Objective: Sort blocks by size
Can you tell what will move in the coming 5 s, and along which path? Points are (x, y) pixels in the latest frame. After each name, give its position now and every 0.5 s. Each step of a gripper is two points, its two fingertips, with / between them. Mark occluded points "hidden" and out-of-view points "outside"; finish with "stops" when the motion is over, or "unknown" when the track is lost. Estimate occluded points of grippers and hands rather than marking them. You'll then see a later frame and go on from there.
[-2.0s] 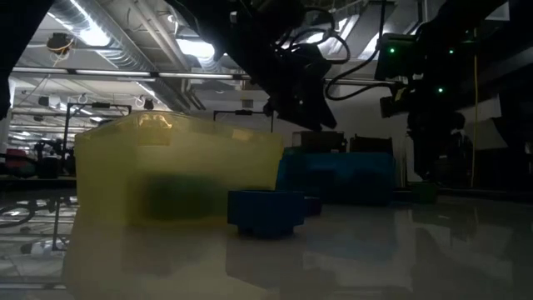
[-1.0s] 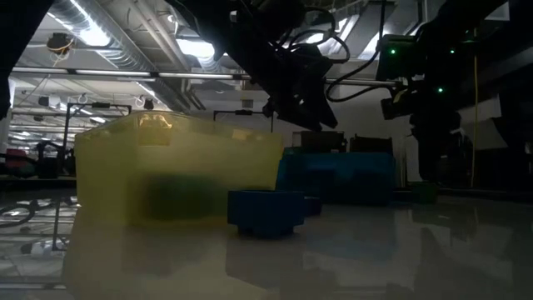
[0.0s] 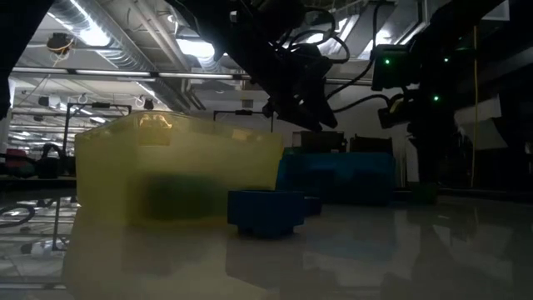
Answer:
red block: hidden hidden hidden (419, 131) (317, 67) (236, 54) (205, 92) hidden hidden hidden hidden
robot's left gripper: (320, 129)/(333, 125) (321, 127)/(333, 124) (306, 89)/(317, 82) (240, 83)/(245, 76) (137, 83)/(140, 75) (71, 58)/(69, 39) outside outside outside outside outside
robot's right gripper: (419, 188)/(421, 185) (425, 202)/(425, 197) (430, 194)/(429, 191) (421, 137)/(417, 140) (325, 37)/(314, 49) (225, 50)/(216, 62) (202, 110)/(200, 115) (203, 113)/(201, 119) (203, 113)/(201, 119) (208, 119)/(204, 123) (201, 107)/(199, 113)

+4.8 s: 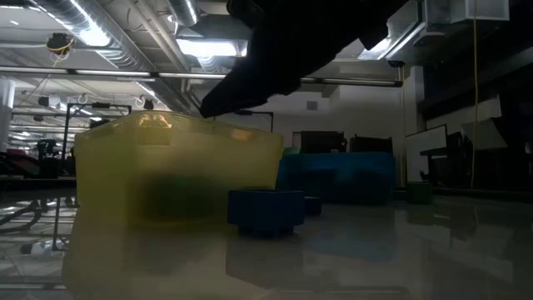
robot's left gripper: outside outside outside outside (296, 58)/(297, 38) (332, 104)/(339, 100) (326, 115)/(336, 110) (330, 110)/(339, 105) (336, 106)/(345, 100) (341, 96)/(350, 89) (306, 80)/(311, 71)
robot's right gripper: (202, 109)/(199, 115) (209, 75)/(206, 86) (308, 70)/(290, 81) (368, 69)/(352, 68) (421, 86)/(395, 85) (433, 101)/(408, 99) (411, 153)/(399, 148) (410, 168)/(394, 165) (412, 191)/(395, 186) (416, 207)/(406, 204) (408, 158)/(402, 156)

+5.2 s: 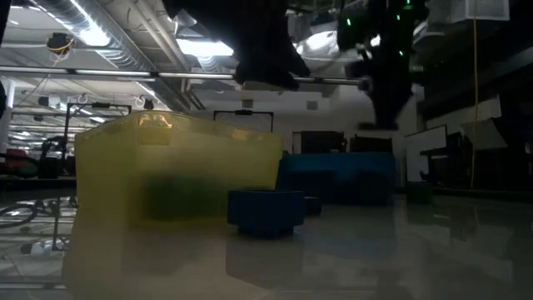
flat grey block: (377, 126) (346, 117) hidden hidden hidden hidden hidden hidden hidden hidden hidden
robot's left gripper: (297, 87)/(306, 77) (281, 107)/(291, 102) (275, 147)/(285, 144) (277, 171)/(286, 167) (275, 180)/(285, 179) (267, 186)/(276, 185) (252, 192)/(261, 191) (254, 187)/(259, 187) (242, 124)/(245, 119) (198, 109)/(192, 98) (184, 134)/(176, 120)
robot's right gripper: (386, 134)/(381, 133) (356, 125)/(347, 126) (351, 152)/(340, 150) (347, 151)/(334, 147) (347, 151)/(334, 146) (349, 152)/(336, 147) (351, 152)/(338, 147) (362, 151)/(348, 146) (393, 129)/(380, 128) (436, 147)/(432, 147) (429, 172)/(431, 170)

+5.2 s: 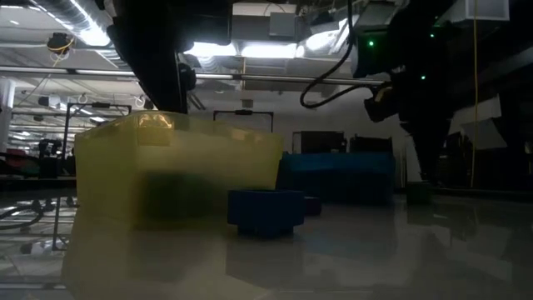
green block: (420, 193) (420, 193) (420, 193) (420, 193) (384, 139) (338, 73) (293, 7) (227, 157) (232, 166) stops
robot's left gripper: (183, 134)/(176, 120) (183, 134)/(176, 120) (183, 134)/(176, 120) (182, 133)/(174, 119) (179, 132)/(170, 118) (159, 131)/(148, 114) (94, 116)/(82, 89) (59, 101)/(33, 65) (161, 97)/(166, 81) (229, 124)/(242, 112) (235, 150)/(243, 143)
robot's right gripper: (423, 179)/(425, 178) (414, 186)/(417, 183) (414, 186)/(417, 185) (415, 197)/(419, 193) (434, 193)/(436, 193) (425, 89)/(419, 99) outside/(254, 8) (216, 75)/(214, 84) (259, 78)/(251, 86) (355, 86)/(336, 88) (373, 126)/(356, 123)

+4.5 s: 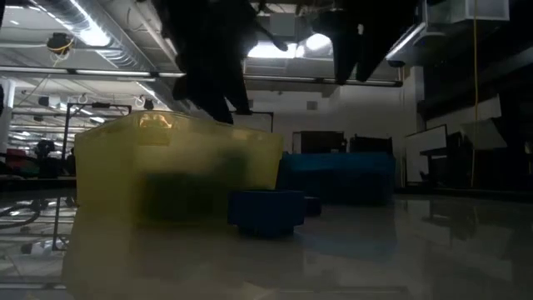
green block: (232, 166) (232, 166) (232, 166) (227, 165) (220, 164) (214, 163) (208, 162) stops
translucent yellow bin: (177, 169) (177, 169) (177, 169) (171, 169) (162, 168) (153, 168) (146, 167) stops
robot's left gripper: (229, 124)/(242, 112) (235, 150)/(243, 143) (235, 173)/(243, 165) (233, 178)/(241, 169) (227, 179)/(235, 168) (224, 206)/(233, 201) (235, 191)/(246, 183) (248, 186)/(260, 180) (246, 205)/(259, 203) (249, 155)/(256, 147) (162, 113)/(158, 94)
robot's right gripper: (355, 86)/(336, 88) (373, 126)/(356, 123) (394, 158)/(375, 154) (392, 157)/(372, 153) (392, 157)/(372, 153) (392, 157)/(372, 153) (392, 157)/(372, 153) (393, 157)/(371, 153) (396, 157)/(374, 153) (392, 154)/(372, 151) (387, 127)/(363, 137)

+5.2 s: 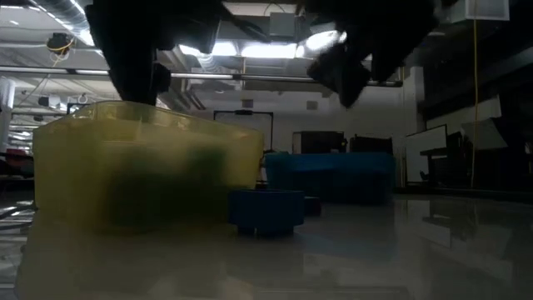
blue block: (266, 212) (266, 212) (263, 212) (263, 212) (273, 213) (273, 207) (268, 169) (263, 132) hidden hidden hidden
robot's left gripper: (148, 131)/(144, 114) (147, 136)/(139, 120) (163, 131)/(157, 111) (162, 131)/(158, 111) (163, 131)/(159, 111) (168, 129)/(164, 108) (171, 128)/(168, 106) (184, 85)/(182, 63) (185, 56)/(184, 35) (207, 65)/(208, 50) (281, 47)/(281, 36)
robot's right gripper: (374, 93)/(345, 113) (353, 68)/(300, 84) (277, 161)/(236, 150) (266, 218)/(235, 194) (298, 235)/(259, 214) (285, 226)/(255, 211) (266, 254)/(247, 239) (267, 162)/(245, 159) (188, 105)/(183, 96) (292, 136)/(269, 127) (383, 95)/(355, 95)

